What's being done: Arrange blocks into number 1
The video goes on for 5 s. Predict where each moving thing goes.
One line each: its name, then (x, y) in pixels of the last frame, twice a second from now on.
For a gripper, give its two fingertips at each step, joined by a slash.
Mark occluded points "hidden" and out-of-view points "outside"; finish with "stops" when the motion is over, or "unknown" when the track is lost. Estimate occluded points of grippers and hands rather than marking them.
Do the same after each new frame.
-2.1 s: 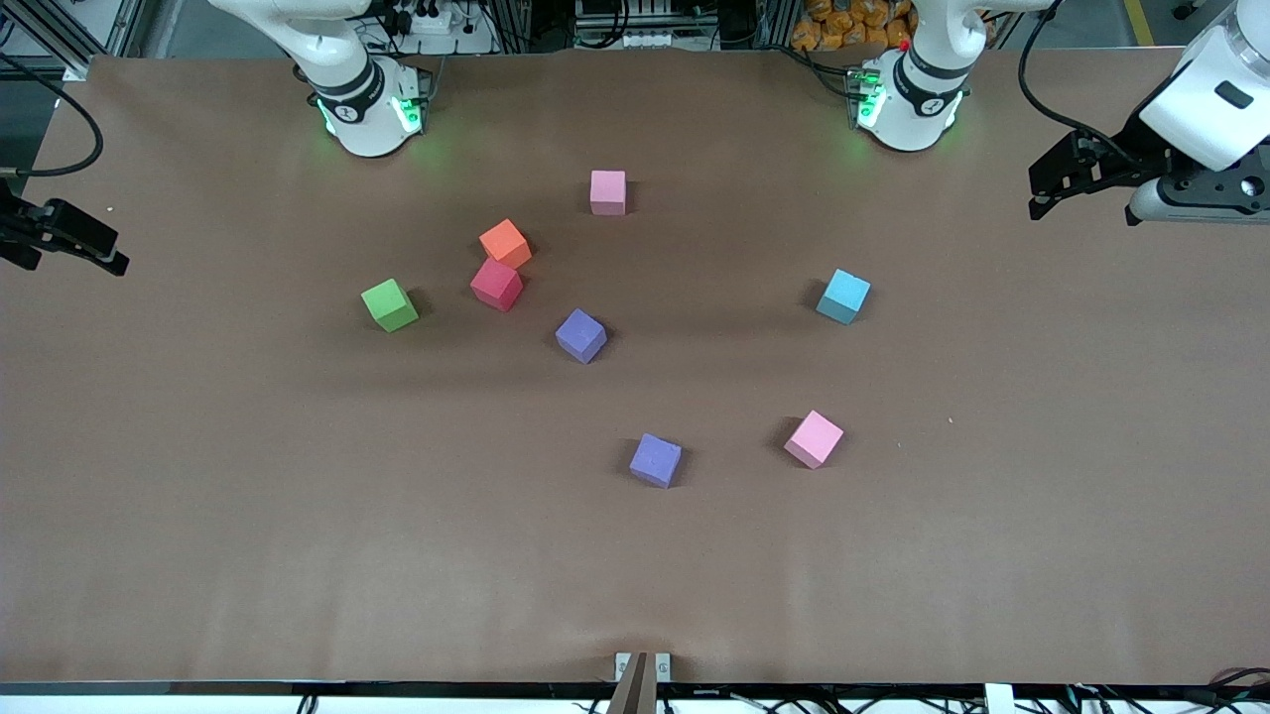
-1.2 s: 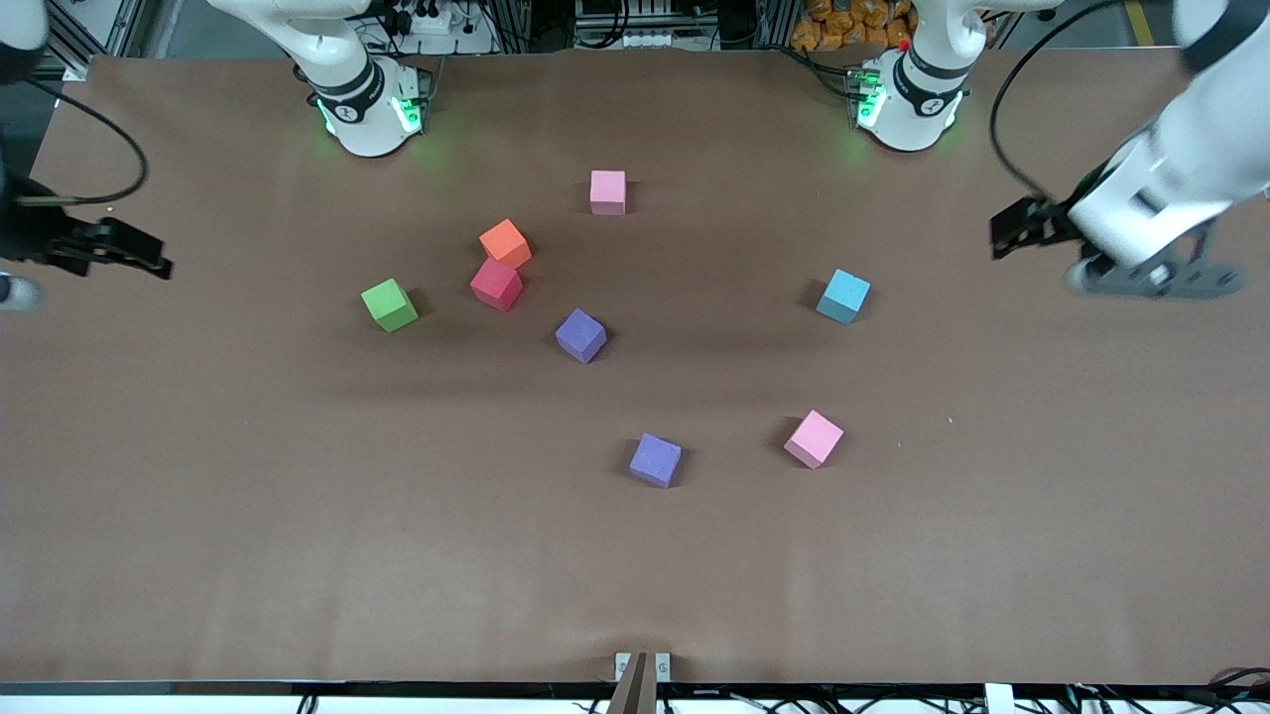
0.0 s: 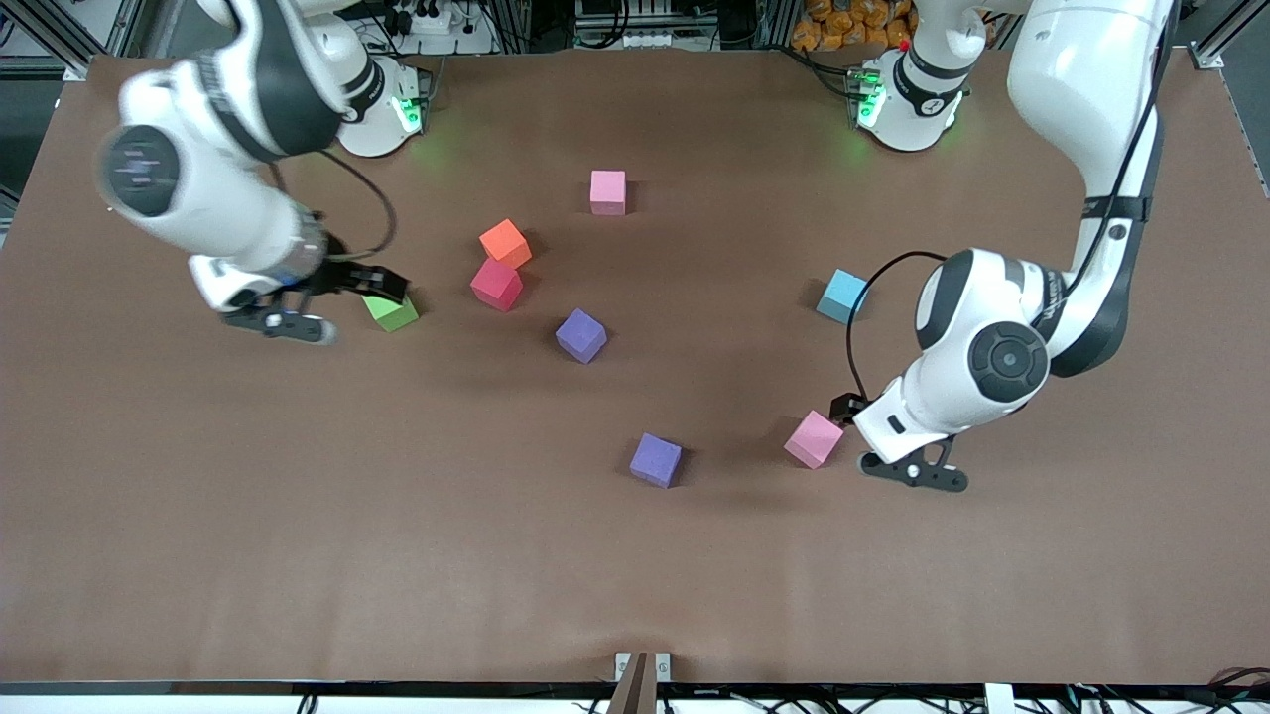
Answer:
purple block: (581, 335) (581, 335) (581, 335) (581, 338) (583, 339) (587, 320) (592, 295) (599, 270) (603, 251) (605, 241) (605, 235)
pink block: (814, 438) hidden hidden hidden hidden hidden (828, 452) (844, 452) (852, 450) (851, 443) (842, 429)
robot's left gripper: (843, 423)/(904, 435) (805, 425)/(858, 454) (789, 420)/(838, 451) (789, 426)/(836, 456) (787, 425)/(833, 455) (791, 433)/(821, 448) (808, 447)/(841, 458) (846, 449)/(881, 455) (839, 448)/(874, 452) (843, 451)/(879, 454) (834, 434)/(869, 433)
robot's right gripper: (343, 288)/(403, 299) (497, 288)/(546, 312) (546, 306)/(586, 336) (571, 315)/(608, 343) (574, 322)/(603, 345) (569, 317)/(594, 333) (573, 286)/(603, 293) (580, 266)/(609, 267) (580, 252)/(609, 251) (586, 236)/(614, 234) (589, 228)/(617, 226)

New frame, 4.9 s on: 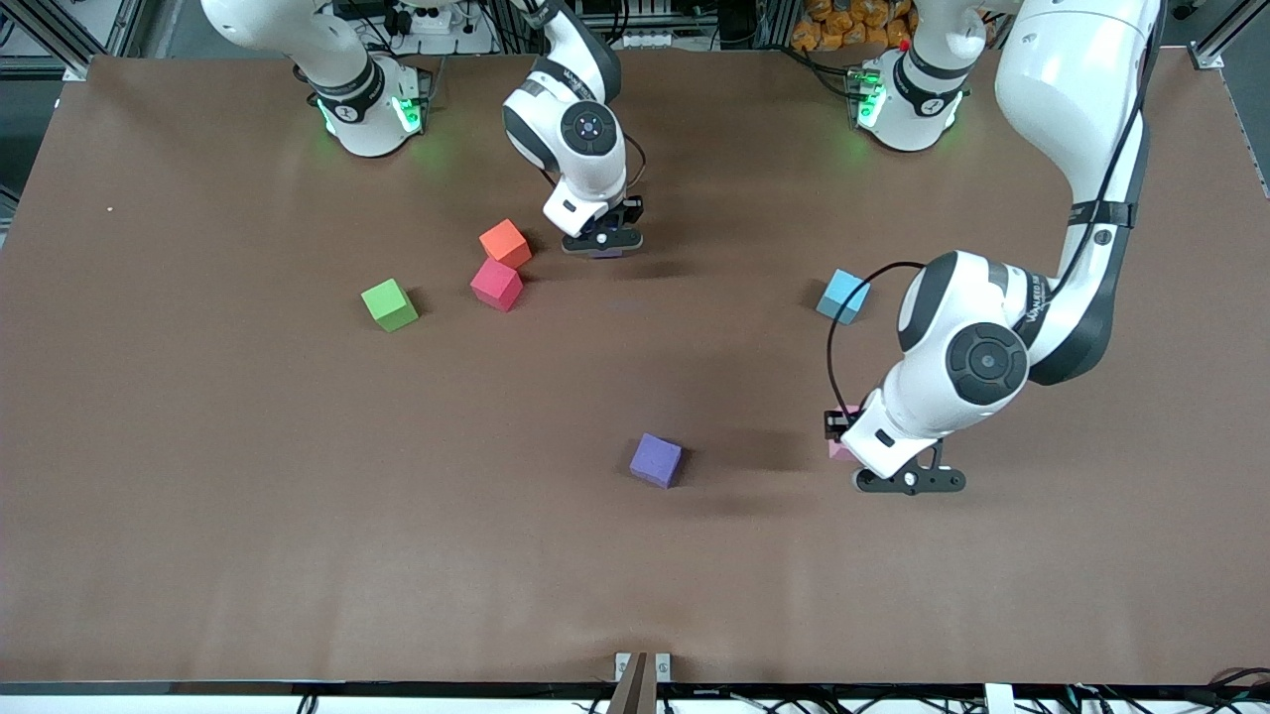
pink block: (847, 434) (799, 387) hidden hidden hidden hidden hidden (629, 281) (614, 264) stops
robot's left gripper: (837, 438)/(873, 437) (790, 396)/(824, 390) (746, 367)/(779, 360) (742, 365)/(774, 358) (732, 359)/(764, 353) (715, 353)/(747, 346) (659, 324)/(689, 318) (606, 289)/(635, 284) (595, 269)/(624, 266) (593, 259)/(621, 257) (590, 257)/(618, 256)
robot's right gripper: (588, 229)/(616, 227) (589, 224)/(616, 222) (590, 223)/(618, 221) (590, 221)/(617, 218) (580, 216)/(627, 215) (572, 211)/(624, 210) (490, 245)/(549, 251) (377, 299)/(437, 309) (337, 337)/(398, 343) (374, 345)/(432, 343) (400, 325)/(453, 329)

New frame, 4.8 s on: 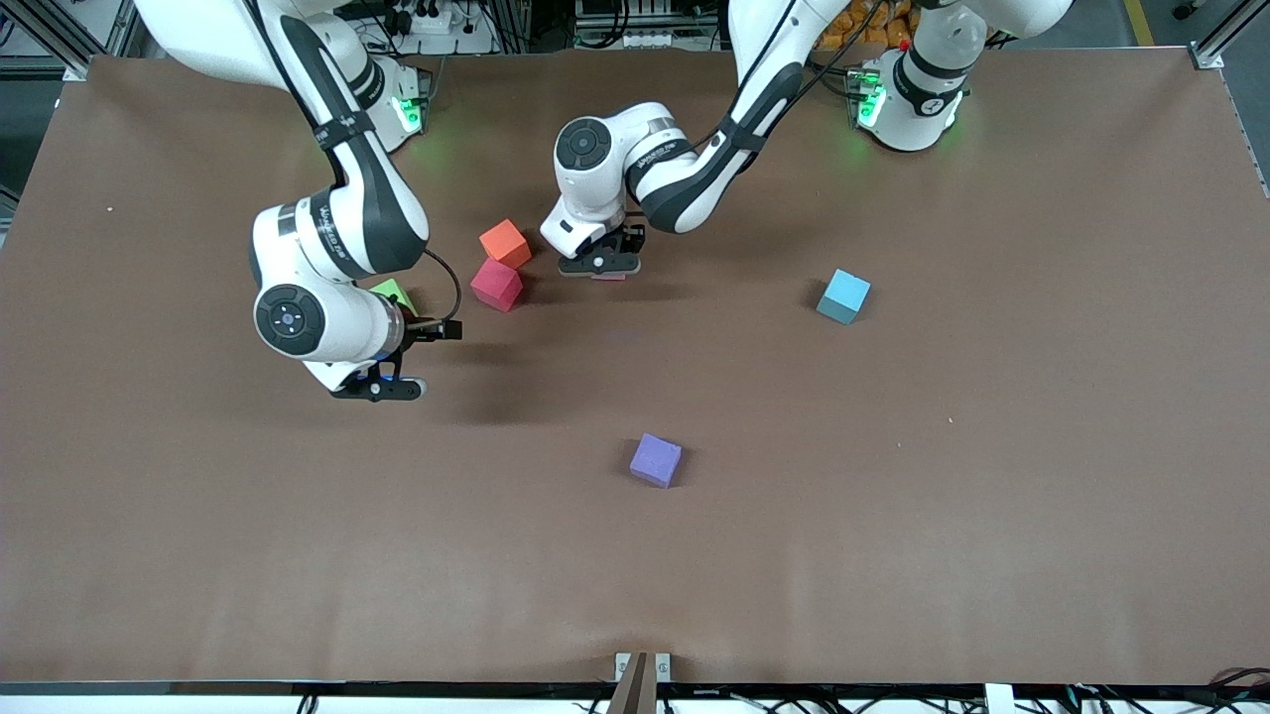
red block: (496, 284) (496, 284) (496, 284) (496, 284) (496, 284) (501, 287) (522, 296) (558, 302) (591, 298) (601, 293) (604, 289)
robot's left gripper: (591, 257)/(619, 256) (591, 254)/(620, 253) (583, 247)/(626, 246) (584, 268)/(634, 263) (623, 342)/(670, 320) (677, 375)/(721, 347) (743, 354)/(791, 333) (827, 311)/(883, 309) (817, 274)/(865, 296) stops
robot's right gripper: (394, 331)/(450, 332) (420, 303)/(469, 316) (445, 280)/(490, 299) (466, 274)/(509, 294) (475, 268)/(518, 286) (483, 275)/(512, 287) (498, 282)/(526, 292) (541, 292)/(571, 299) (577, 291)/(608, 294) (586, 288)/(618, 289) (585, 280)/(616, 282)

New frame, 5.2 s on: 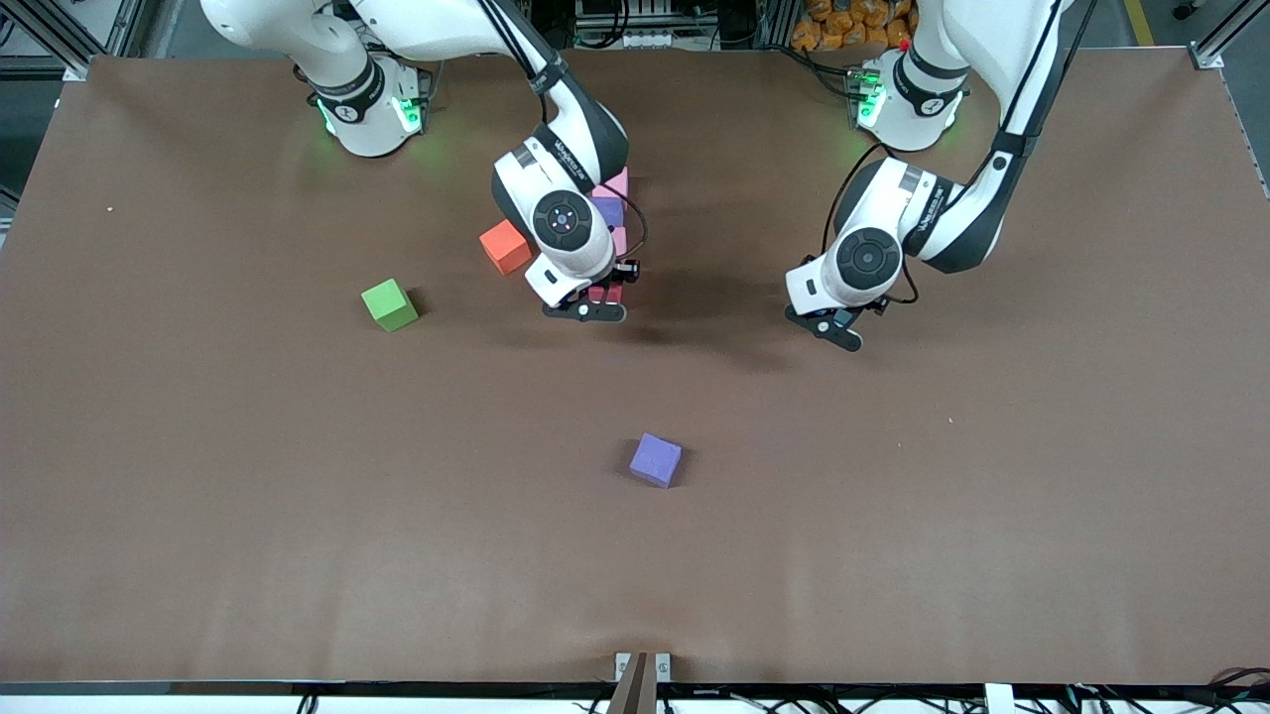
robot's left gripper: (815, 279)/(861, 302) (818, 287)/(865, 310) (822, 291)/(862, 310) (829, 297)/(859, 310) (813, 328)/(847, 335) (751, 350)/(785, 353) (682, 366)/(716, 366) (627, 344)/(660, 346) (604, 329)/(636, 331) (593, 317)/(625, 319) (589, 321)/(621, 323)
robot's right gripper: (587, 278)/(618, 280) (587, 276)/(618, 278) (580, 274)/(622, 280) (570, 277)/(622, 284) (499, 287)/(560, 297) (325, 287)/(400, 292) (157, 279)/(240, 280) (127, 279)/(211, 282) (79, 288)/(157, 289) (65, 285)/(141, 282) (62, 273)/(141, 269)

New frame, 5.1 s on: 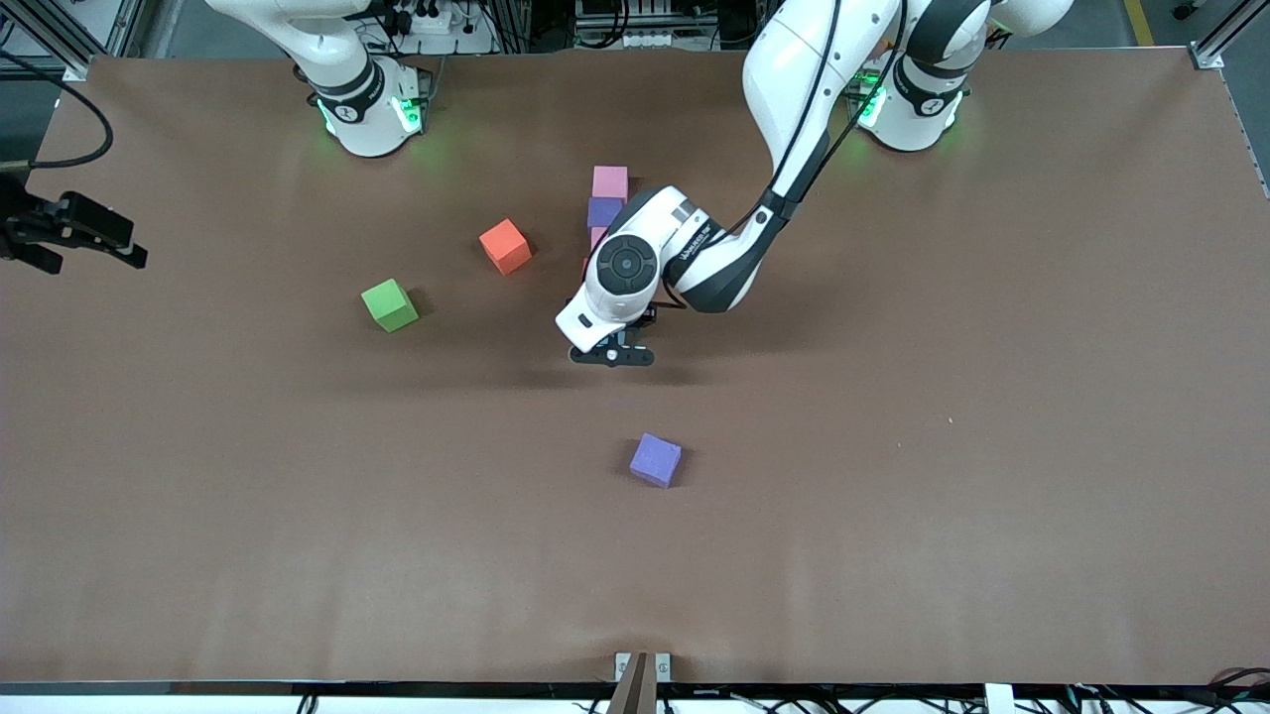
robot's left gripper: (589, 321)/(621, 323) (589, 321)/(621, 323) (584, 315)/(616, 316) (580, 308)/(611, 310) (568, 300)/(618, 304) (574, 311)/(625, 313) (619, 345)/(675, 335) (750, 394)/(808, 367) (803, 381)/(862, 353) (944, 322)/(1011, 306) (1040, 280)/(1120, 269)

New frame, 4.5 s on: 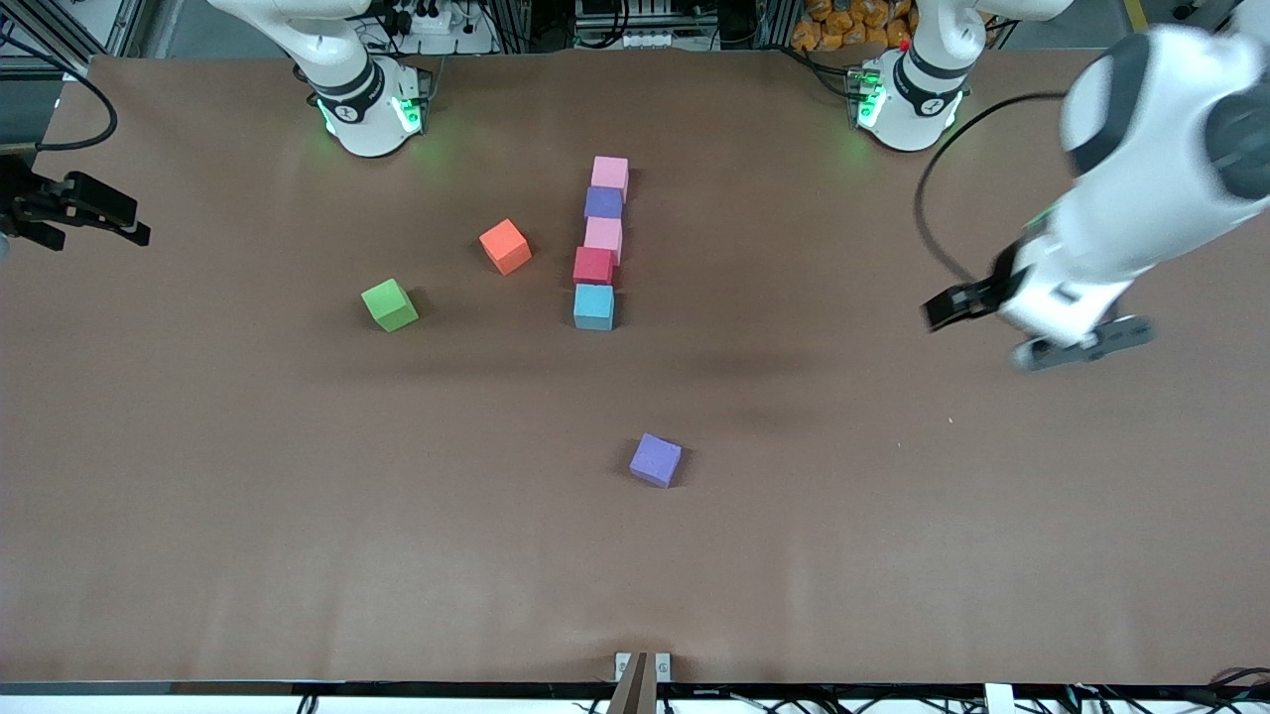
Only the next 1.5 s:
robot's left gripper: (932, 327)/(999, 310) (1035, 285)/(1114, 272) (1078, 250)/(1167, 244) (1077, 237)/(1166, 234)

